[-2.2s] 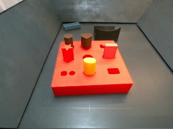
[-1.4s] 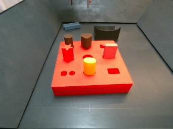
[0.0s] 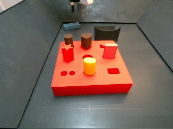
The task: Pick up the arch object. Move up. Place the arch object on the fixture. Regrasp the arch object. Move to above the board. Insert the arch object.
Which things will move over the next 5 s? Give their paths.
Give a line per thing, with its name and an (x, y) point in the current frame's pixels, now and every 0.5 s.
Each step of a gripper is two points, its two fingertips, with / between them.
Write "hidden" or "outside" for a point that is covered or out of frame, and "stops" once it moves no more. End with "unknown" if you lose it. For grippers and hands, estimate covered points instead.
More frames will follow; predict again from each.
blue arch block: (72, 26) (72, 26) (72, 26) (72, 26) (72, 26) (72, 26) (72, 26) (72, 24) (71, 22) (71, 17) (70, 12)
gripper: (83, 17)/(74, 13) (82, 21)/(75, 16) (79, 26)/(73, 21) (78, 27)/(72, 22) (78, 28)/(73, 23) (79, 31)/(74, 25) (78, 28)/(76, 26) (76, 28)/(74, 25) (76, 25)/(74, 22) (76, 19)/(74, 17) (76, 14)/(74, 12)

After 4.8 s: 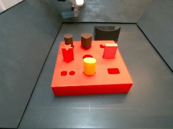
blue arch block: (71, 14) (70, 9) (70, 5) (70, 1) (76, 5) (85, 11) (95, 11) (103, 0) (105, 1) (107, 9) (107, 17)
gripper: (76, 16)/(74, 14) (76, 10)/(74, 9) (75, 4)/(73, 2) outside (84, 6)/(79, 5) (93, 12)/(86, 11) (101, 12)/(93, 12) (107, 1)/(99, 2) (111, 2)/(103, 2) (110, 13)/(103, 13) (109, 26)/(102, 25)

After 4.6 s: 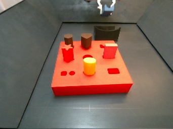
blue arch block: (107, 10) (107, 19) (107, 28) stops
gripper: (110, 16)/(103, 16) (109, 27)/(103, 27) (112, 33)/(100, 32) (116, 25)/(100, 25) (118, 14)/(101, 14) (121, 8)/(103, 6) (124, 1)/outside (123, 1)/outside (122, 0)/outside outside outside

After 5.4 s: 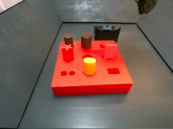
blue arch block: (107, 28) (107, 28) (107, 28) (107, 26) (111, 14) (114, 5) hidden hidden hidden hidden hidden
gripper: outside (116, 13)/(99, 12) (114, 24)/(98, 24) (110, 28)/(103, 28) (115, 14)/(108, 15) outside outside outside outside outside outside

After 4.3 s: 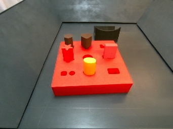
blue arch block: hidden hidden hidden hidden hidden hidden (108, 9) (107, 20) (108, 29) (109, 34) (107, 39)
gripper: outside outside outside outside outside outside (115, 1)/(103, 0) (113, 17)/(103, 18) (113, 27)/(103, 28) (115, 31)/(105, 32) (112, 33)/(102, 34)

